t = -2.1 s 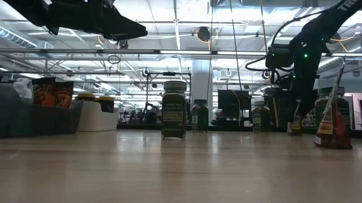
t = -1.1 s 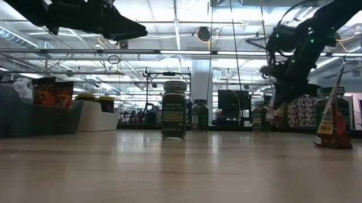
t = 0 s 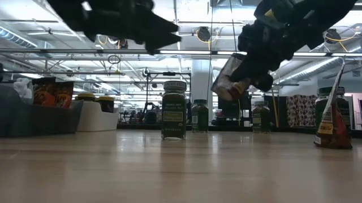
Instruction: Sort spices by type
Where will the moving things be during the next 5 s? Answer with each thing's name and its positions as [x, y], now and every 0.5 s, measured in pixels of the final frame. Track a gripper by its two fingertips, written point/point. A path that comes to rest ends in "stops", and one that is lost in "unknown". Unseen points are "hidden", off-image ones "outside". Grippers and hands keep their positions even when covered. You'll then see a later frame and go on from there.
red taco seasoning pouch: [232, 77] [225, 67] [226, 70] [225, 70] [222, 68] [221, 67] [221, 68] [201, 62] [182, 57] [158, 64] [147, 86]
robot's left gripper: [182, 38]/[179, 28] [219, 53]/[220, 44] [223, 53]/[224, 44] [224, 51]/[226, 41] [224, 50]/[226, 40] [225, 46]/[226, 41] [225, 48]/[225, 48] [218, 44]/[218, 44] [194, 33]/[194, 33] [156, 46]/[156, 46] [147, 71]/[147, 71]
robot's right gripper: [232, 80]/[232, 81] [224, 71]/[224, 72] [225, 76]/[225, 77] [223, 76]/[223, 77] [219, 71]/[219, 72] [219, 71]/[219, 72] [219, 68]/[217, 74] [229, 68]/[228, 77] [235, 70]/[237, 77] [234, 70]/[236, 76] [231, 66]/[234, 73]

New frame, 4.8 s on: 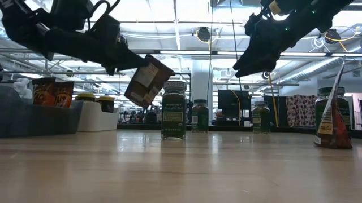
red taco seasoning pouch: [149, 82] [144, 93] [141, 102] [141, 108] stops
robot's left gripper: [149, 63]/[149, 63] [146, 75]/[146, 75] [146, 87]/[146, 87] [145, 87]/[148, 86] [144, 77]/[145, 76] [144, 55]/[145, 55] [147, 68]/[149, 66] [150, 76]/[147, 77] [150, 75]/[142, 80] [147, 75]/[138, 80] [148, 77]/[138, 81]

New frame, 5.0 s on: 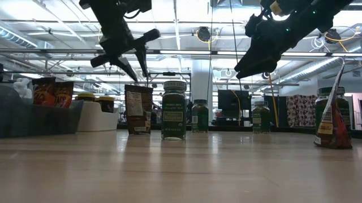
red taco seasoning pouch: [139, 109] [139, 109] [140, 109] [140, 109] [141, 109] [141, 109] [142, 110] [128, 95] [109, 73] [90, 54] [70, 47]
robot's left gripper: [148, 77]/[138, 81] [148, 85]/[138, 88] [147, 89]/[138, 92] [145, 92]/[135, 95] [145, 96]/[135, 99] [149, 94]/[138, 98] [145, 95]/[141, 97] [147, 88]/[146, 88] [125, 56]/[125, 56] [83, 42]/[83, 42] [63, 23]/[63, 23]

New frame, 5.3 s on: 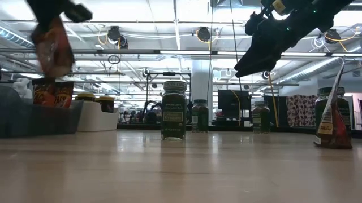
red taco seasoning pouch: [53, 48] [33, 62] [22, 75] [29, 79] [31, 82] [27, 94] [25, 101] [26, 102] [25, 102] [23, 102] [21, 101]
robot's left gripper: [42, 32]/[42, 32] [28, 32]/[28, 32] [14, 58]/[14, 58] [26, 62]/[26, 62] [29, 64]/[29, 64] [16, 80]/[16, 80] [23, 85]/[23, 85] [25, 89]/[21, 89] [39, 85]/[27, 84] [57, 65]/[45, 61] [97, 45]/[86, 38]

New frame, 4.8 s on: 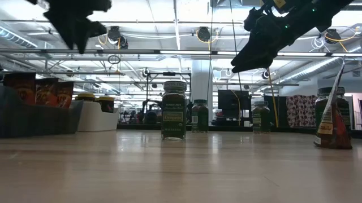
red taco seasoning pouch: [334, 111] [334, 111] [334, 111] [334, 111] [334, 111] [334, 111] [334, 111] [334, 111] [330, 111] [324, 110] [329, 103]
robot's left gripper: [81, 55]/[71, 51] [120, 26]/[110, 18] [170, 5]/outside [241, 11]/outside [320, 15]/[340, 1] [328, 37]/[351, 27] [339, 52]/outside [332, 54]/[356, 45] [326, 78]/[349, 73] [317, 79]/[338, 76] [327, 78]/[328, 78]
robot's right gripper: [231, 65]/[233, 71] [232, 65]/[232, 71] [233, 67]/[233, 72] [248, 83]/[246, 86] [253, 89]/[250, 89] [261, 95]/[257, 95] stops

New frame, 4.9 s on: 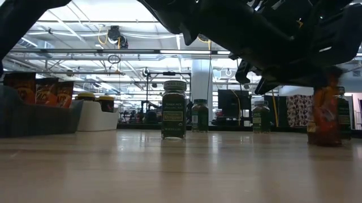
red taco seasoning pouch: [326, 107] [339, 86] [284, 33] [136, 6] [48, 29] [31, 53] [14, 77] [10, 77] [11, 77] [16, 77] [17, 80]
robot's left gripper: [325, 79]/[330, 78] [332, 55]/[332, 55] outside outside [45, 7]/[45, 7] [23, 35]/[23, 35] [8, 64]/[8, 64] [14, 63]/[14, 63] [12, 63]/[12, 63] [22, 63]/[21, 63] [22, 65]/[21, 65]
robot's right gripper: [259, 94]/[256, 94] [259, 94]/[256, 94] [260, 95]/[257, 94] [260, 95]/[257, 94] [257, 93]/[255, 93] [255, 91]/[253, 92] stops

